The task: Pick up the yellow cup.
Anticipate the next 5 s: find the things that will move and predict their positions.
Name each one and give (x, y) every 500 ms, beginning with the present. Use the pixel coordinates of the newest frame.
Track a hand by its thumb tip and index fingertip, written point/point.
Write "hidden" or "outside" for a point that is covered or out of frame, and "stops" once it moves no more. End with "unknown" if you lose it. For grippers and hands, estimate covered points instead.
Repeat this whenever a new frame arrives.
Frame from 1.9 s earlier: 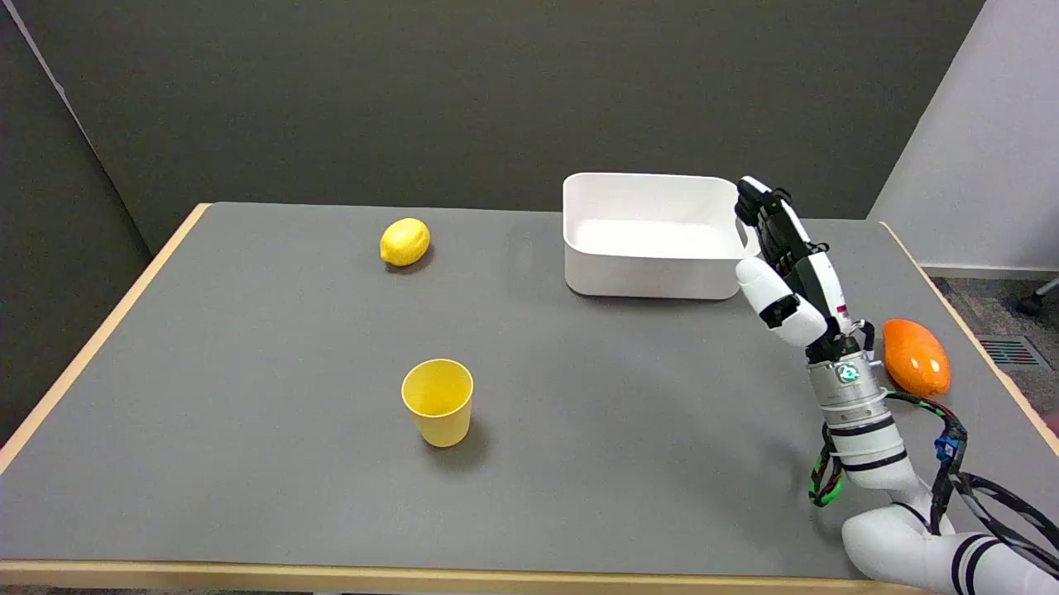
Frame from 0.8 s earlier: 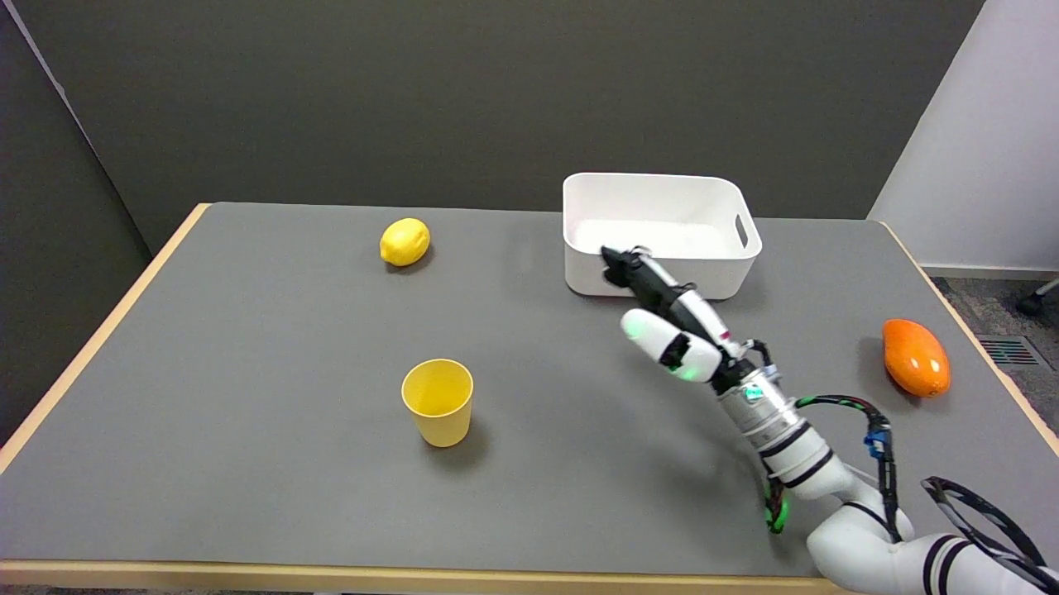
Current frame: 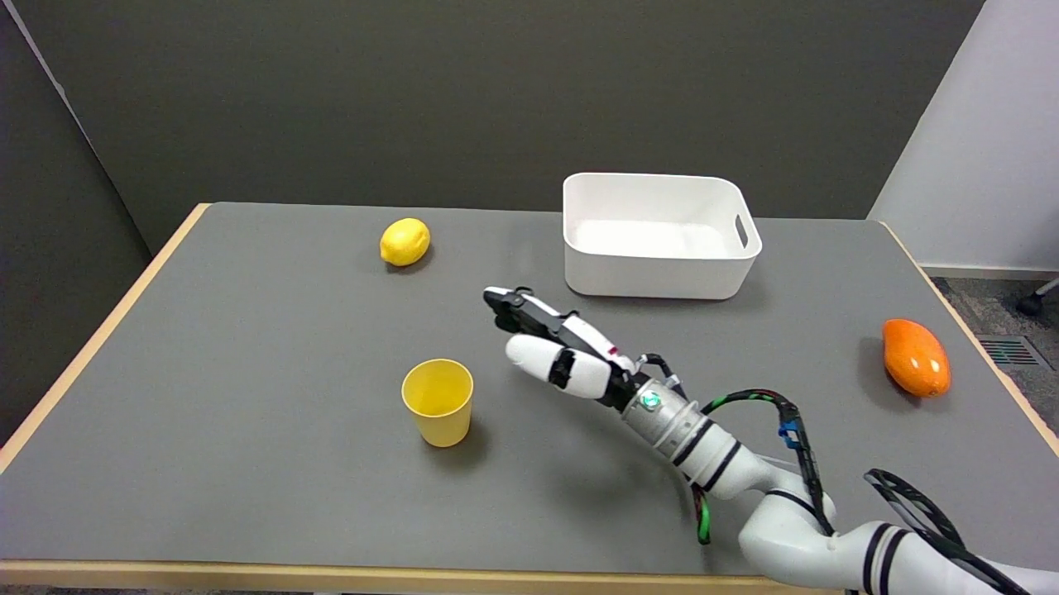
robot hand: (511, 344)/(487, 293) (468, 362)/(455, 304) (444, 364)/(435, 311) (434, 367)/(422, 317) (425, 387)/(412, 327) (419, 392)/(405, 336) (415, 407)/(409, 339) (414, 408)/(407, 337) (419, 395)/(410, 316) (428, 389)/(422, 317) (432, 388)/(428, 320)

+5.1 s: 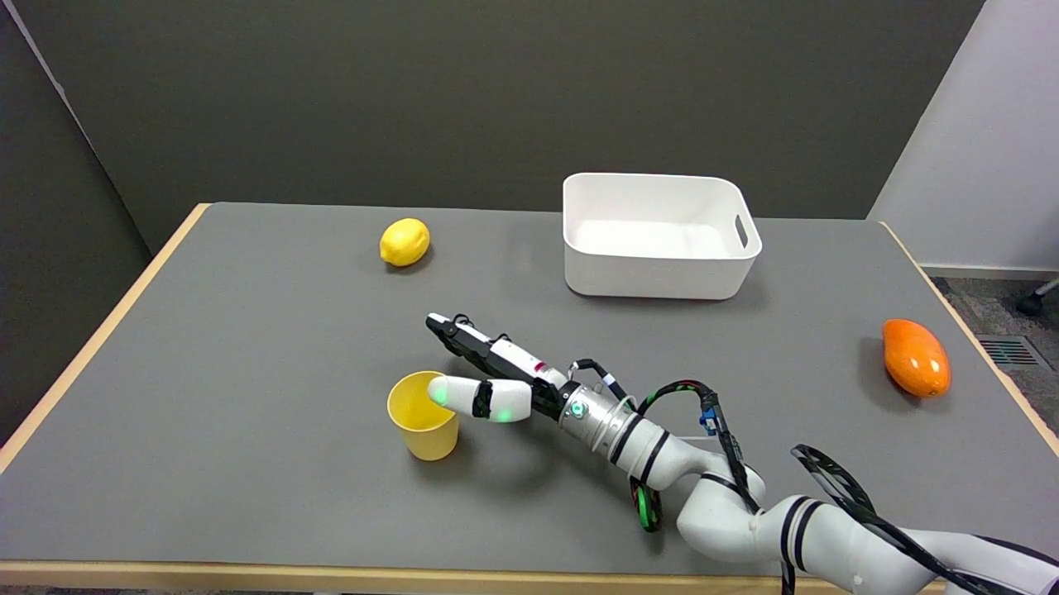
yellow cup: (424, 413) (424, 413) (424, 413) (424, 413) (424, 413) (424, 413) (424, 413) (425, 412) (424, 410) (429, 401) (435, 390)
robot hand: (432, 388)/(429, 321) (432, 393)/(427, 329) (428, 403)/(420, 336) (426, 417)/(417, 340) (424, 432)/(415, 343) (422, 447)/(412, 346) (419, 450)/(411, 348) (412, 443)/(405, 349) (409, 439)/(396, 365) (409, 434)/(403, 360) (410, 429)/(414, 349)

